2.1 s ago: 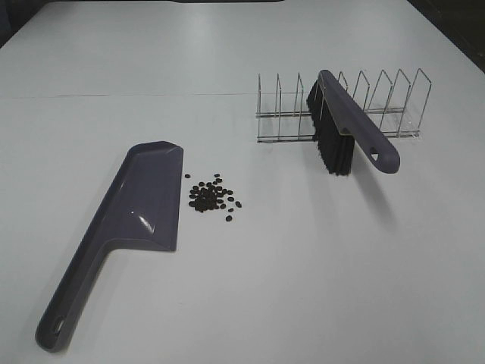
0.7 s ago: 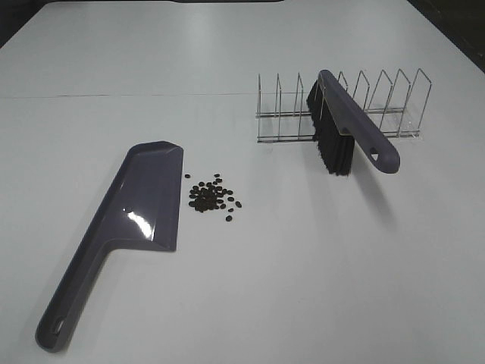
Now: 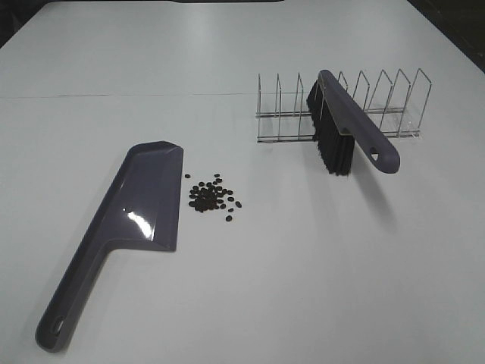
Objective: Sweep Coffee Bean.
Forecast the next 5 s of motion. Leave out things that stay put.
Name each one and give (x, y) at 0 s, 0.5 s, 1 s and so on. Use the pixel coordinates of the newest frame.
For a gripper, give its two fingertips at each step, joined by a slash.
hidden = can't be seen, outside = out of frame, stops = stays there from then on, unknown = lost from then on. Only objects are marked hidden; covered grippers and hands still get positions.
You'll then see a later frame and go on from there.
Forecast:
left gripper: outside outside outside outside outside outside outside (93, 266)/(13, 258) (113, 276)/(40, 268) (107, 276)/(50, 268) (97, 273)/(58, 266)

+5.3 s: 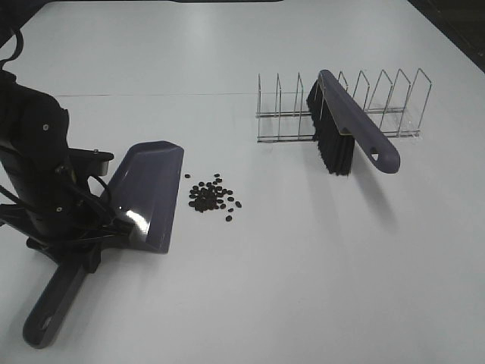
purple dustpan: (118, 225) (112, 219) (107, 215) stops
left gripper: (92, 272)/(62, 265) (84, 266)/(53, 258) (79, 262)/(48, 254) (79, 262)/(47, 254) (79, 263)/(48, 255) (80, 263)/(48, 254) stops
right gripper: outside outside outside outside (397, 103)/(482, 100) (351, 97)/(422, 96) (318, 110)/(380, 107) (305, 129)/(365, 122) (305, 138)/(364, 129) (317, 135)/(360, 128) (326, 131)/(358, 127)

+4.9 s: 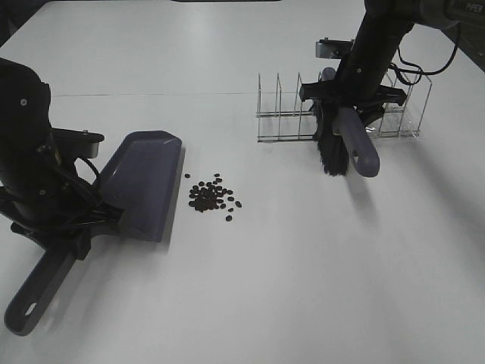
purple dustpan: (109, 213) (110, 213) (110, 214) (111, 214) (111, 213) (115, 208) (117, 205) (114, 219) (115, 223) (118, 219) (122, 215)
purple brush with black bristles: (341, 127) (343, 129) (345, 130) (348, 130) (347, 129) (355, 126) (371, 96) (355, 110) (351, 132) (336, 171) (298, 226)
left gripper: (81, 259)/(49, 251) (82, 260)/(50, 251) (83, 260)/(51, 252) (83, 260)/(51, 252) (84, 260)/(52, 251) (89, 255)/(57, 248) (91, 252)/(59, 244) (84, 265)/(55, 256) (84, 269)/(54, 260) (87, 264)/(58, 254) (91, 259)/(62, 250)
right gripper: (325, 132)/(358, 128) (328, 130)/(359, 124) (330, 128)/(360, 121) (332, 127)/(361, 119) (332, 127)/(360, 120) (337, 126)/(368, 117) (347, 96)/(383, 84) (326, 109)/(361, 96) (325, 133)/(357, 120) (307, 167)/(335, 155) (270, 214)/(297, 202)

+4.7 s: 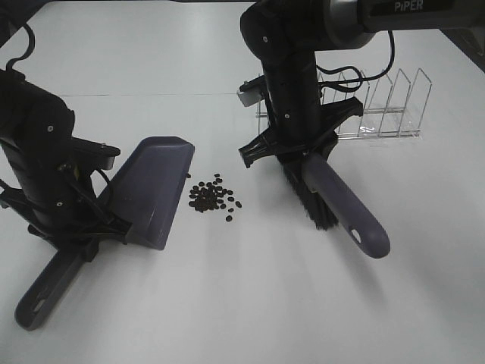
purple brush with black bristles: (327, 187) (274, 235) (195, 234) (155, 215) (209, 196) (270, 182) (262, 213) (254, 245) (232, 261) (188, 252) (144, 244)
coffee beans: (210, 196) (210, 196) hidden (157, 205) (156, 203) (156, 203) (154, 206) (153, 209) (152, 210) hidden hidden
right gripper: (296, 180)/(324, 168) (248, 220)/(276, 210) (176, 215)/(209, 212) (146, 202)/(178, 207) (193, 184)/(227, 181) (243, 167)/(276, 158) (235, 200)/(267, 191) (226, 234)/(259, 224) (206, 248)/(239, 241) (169, 234)/(201, 233) (132, 219)/(164, 224)

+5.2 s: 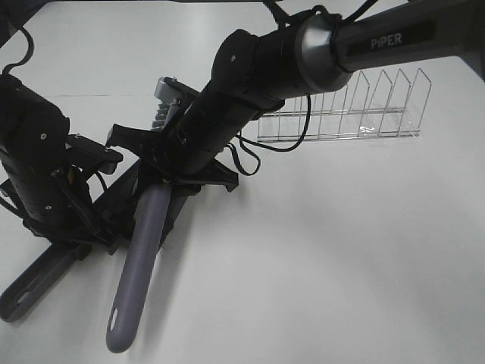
purple brush with black bristles: (152, 216) (176, 202) (212, 190) (256, 182) (300, 175) (348, 150) (354, 174) (309, 169) (256, 186) (215, 204) (209, 172)
coffee beans: hidden (136, 207) (139, 206) (142, 204) (146, 202) (149, 200) (144, 195) (144, 195) (144, 195) (141, 196) (140, 197)
left gripper: (80, 260)/(56, 246) (80, 260)/(56, 246) (82, 260)/(57, 247) (87, 260)/(61, 248) (92, 260)/(64, 249) (99, 261)/(70, 252) stops
right gripper: (139, 202)/(172, 206) (160, 185)/(197, 187) (192, 171)/(231, 170) (230, 163)/(270, 158) (268, 155)/(309, 146) (316, 133)/(357, 121) (321, 166)/(358, 152) (283, 165)/(315, 152) (231, 183)/(261, 171) (187, 200)/(219, 187) (185, 170)/(217, 157)

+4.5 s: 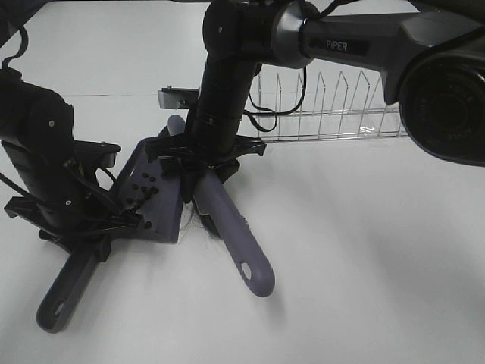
purple brush with black bristles: (215, 206) (209, 175) (203, 143) (249, 100) (295, 101) (375, 137) (412, 157) (410, 156) (402, 152) (394, 147) (383, 139)
right gripper: (187, 202)/(219, 190) (185, 172)/(218, 159) (183, 143)/(216, 128) (226, 102)/(258, 89) (268, 102)/(301, 88) (344, 137)/(379, 122) (388, 159)/(421, 144) (386, 157)/(419, 143) (377, 152)/(410, 139) (369, 147)/(401, 135) (361, 138)/(392, 128)

